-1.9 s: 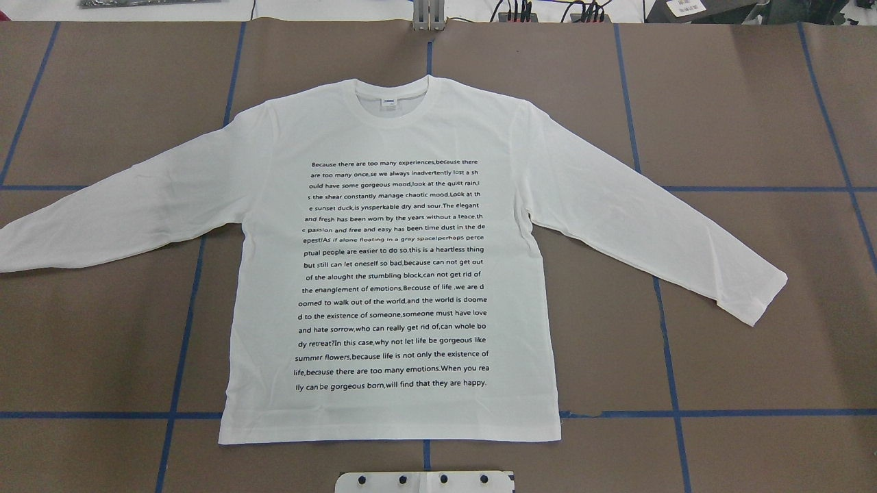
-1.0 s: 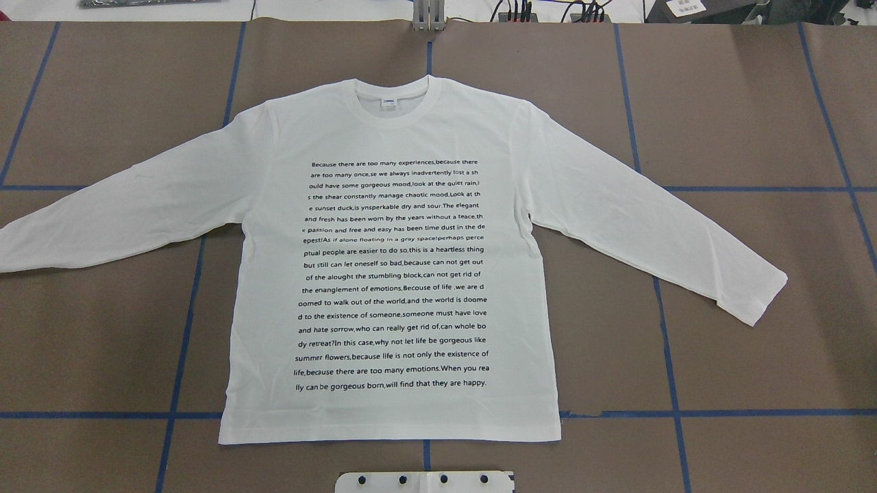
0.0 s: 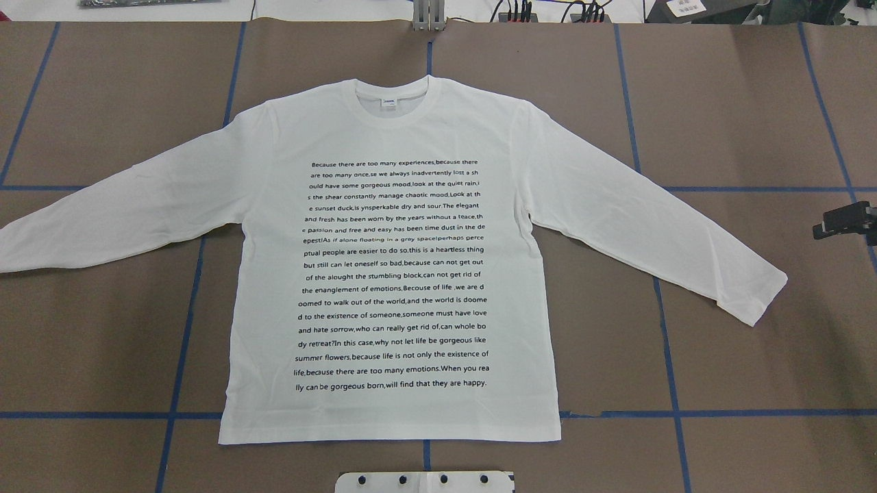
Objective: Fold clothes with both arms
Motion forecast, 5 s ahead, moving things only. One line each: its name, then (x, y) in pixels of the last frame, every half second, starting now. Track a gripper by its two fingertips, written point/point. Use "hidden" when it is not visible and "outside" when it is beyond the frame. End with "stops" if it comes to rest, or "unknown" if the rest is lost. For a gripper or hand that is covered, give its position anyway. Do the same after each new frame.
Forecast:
white long-sleeve shirt: (389, 253) (389, 253) (389, 253) (389, 253) (389, 253) (389, 253) (389, 253) (385, 253) (376, 252) (369, 253) (363, 254)
robot's right gripper: (818, 234)/(868, 240) (767, 267)/(815, 267) (758, 278)/(806, 278) (753, 286)/(797, 285) (753, 291)/(787, 290) (759, 290)/(767, 290) (757, 279)/(759, 279) (723, 223)/(725, 223) (593, 111)/(596, 112) (412, 59)/(416, 60) (317, 126)/(320, 125)

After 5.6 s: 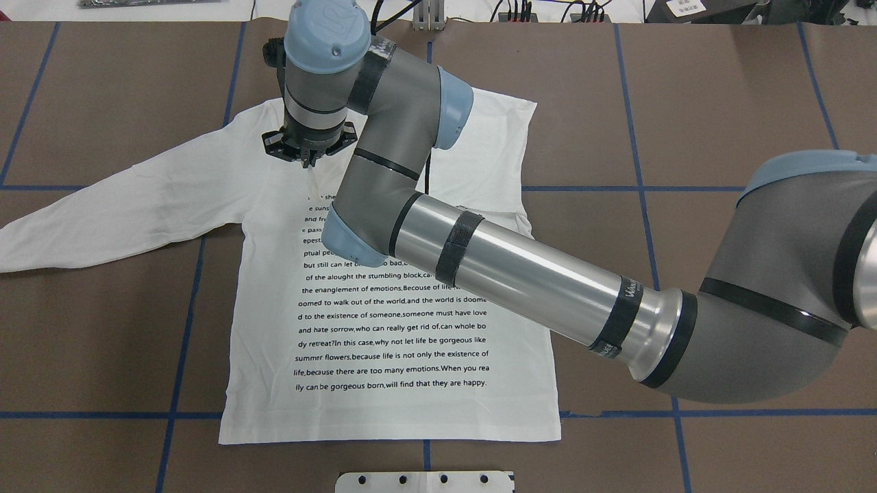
robot's left gripper: outside outside outside outside outside outside outside outside outside/(9, 252) outside/(15, 265) outside/(12, 270)
robot's right gripper: (306, 162)/(309, 162) (283, 155)/(286, 154) (267, 149)/(270, 148) (260, 157)/(268, 156) (219, 159)/(265, 155) (240, 150)/(302, 151) (388, 130)/(446, 134) (544, 130)/(601, 127) (630, 138)/(686, 132) (638, 139)/(694, 132) (638, 138)/(694, 132)

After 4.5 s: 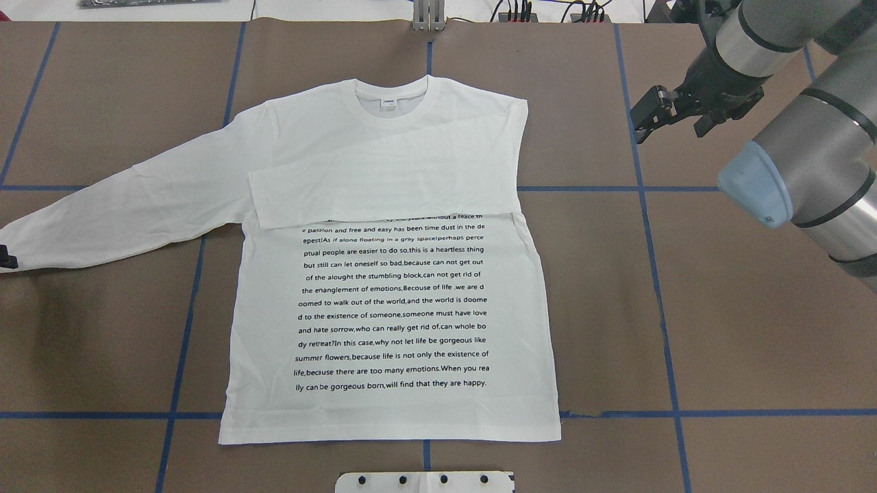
white long-sleeve shirt: (354, 257) (354, 257) (354, 257) (354, 257) (354, 257) (354, 257) (356, 257) (367, 257) (378, 260) (387, 263) (390, 265)
robot's left gripper: outside/(15, 265) outside/(12, 270) outside/(12, 268) outside/(11, 265) outside/(10, 265) outside (5, 222)/(6, 222) (86, 126)/(88, 125) (218, 68)/(220, 67) (357, 88)/(359, 87) (403, 128)/(405, 127)
robot's right gripper: (638, 139)/(694, 133) (638, 138)/(694, 132) (640, 139)/(697, 133) (641, 141)/(697, 135) (640, 142)/(696, 135) (640, 142)/(696, 136) (646, 147)/(703, 141) (670, 160)/(727, 154) (706, 172)/(762, 166) (719, 178)/(776, 171) (721, 180)/(778, 173)

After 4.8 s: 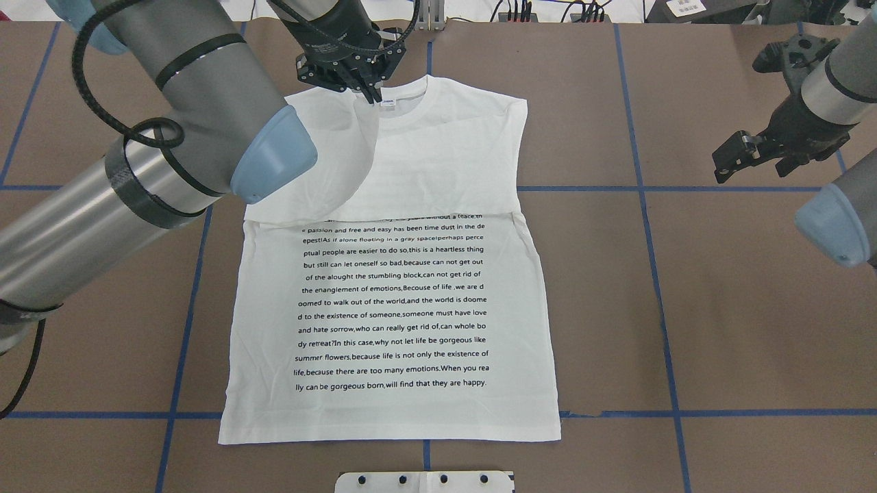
robot's left gripper: (386, 109)/(388, 108) (422, 144)/(423, 144) (447, 143)/(449, 143) (482, 186)/(487, 185) (457, 201)/(500, 194) (392, 208)/(444, 206) (301, 230)/(356, 235) (222, 259)/(278, 265) (210, 264)/(267, 270) stops
robot's right gripper: (720, 179)/(778, 173) (722, 180)/(779, 174) (721, 181)/(778, 175) (720, 179)/(777, 174) (717, 177)/(774, 171) (695, 173)/(751, 173) (629, 243)/(686, 246) (556, 359)/(613, 364) (540, 417)/(597, 419) (531, 427)/(583, 429) (534, 429)/(579, 431)

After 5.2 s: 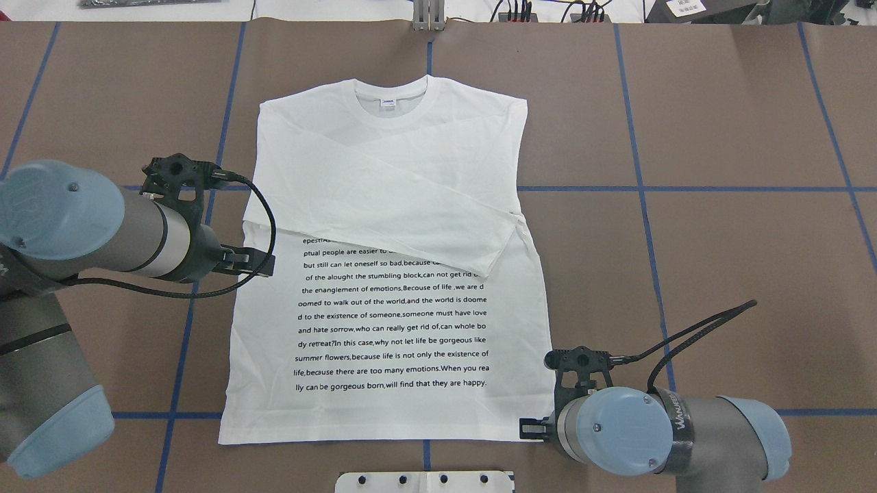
robot's left gripper: (209, 263)/(266, 269) (210, 263)/(267, 269) (211, 263)/(269, 268) (208, 264)/(266, 270) (179, 293)/(237, 291) (180, 391)/(235, 378) (209, 440)/(258, 425) (213, 440)/(257, 426) (214, 438)/(252, 426) (224, 436)/(248, 429) (241, 433)/(242, 432)
robot's right gripper: (537, 429)/(575, 431) (533, 428)/(564, 429) (535, 425)/(562, 426) (546, 426)/(548, 426) (540, 416)/(542, 417) (539, 404)/(541, 405) (539, 400)/(540, 400) (538, 399)/(540, 400) (539, 399)/(540, 399) (539, 398)/(541, 398) (542, 392)/(544, 392)

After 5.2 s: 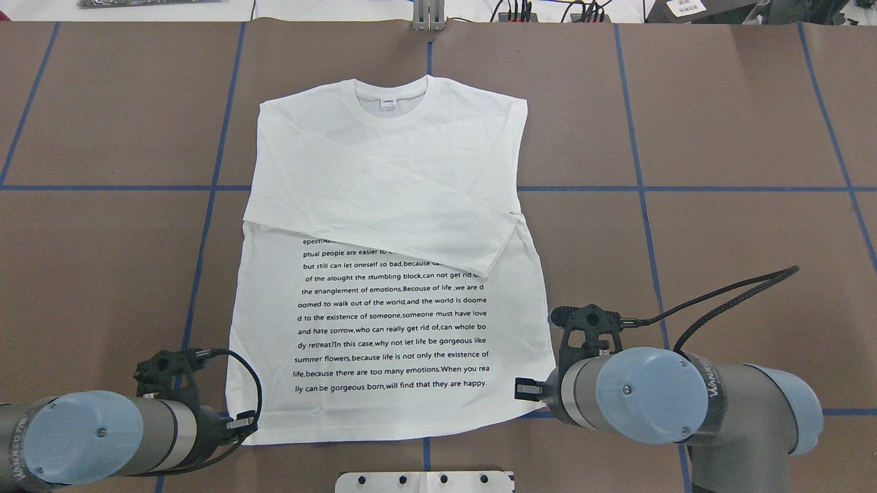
white long-sleeve shirt: (389, 263) (388, 253) (392, 222) (389, 189) (388, 174) (387, 168) (387, 164) (386, 159) (381, 153) stops
robot's left gripper: (241, 432)/(243, 431) (231, 422)/(233, 421) (221, 327)/(223, 327) (220, 198)/(222, 198) (221, 129)/(223, 128) (238, 98)/(240, 97) (248, 93)/(250, 93) (254, 86)/(256, 85) (252, 78)/(253, 77) (257, 73)/(258, 72) (250, 74)/(264, 67)
robot's right gripper: (546, 384)/(548, 384) (566, 359)/(568, 359) (574, 321)/(576, 321) (556, 247)/(558, 247) (542, 151)/(544, 151) (518, 91)/(520, 92) (516, 83)/(518, 84) (519, 89)/(521, 89) (523, 93)/(524, 93) (516, 89)/(518, 89) (507, 84)/(524, 88)

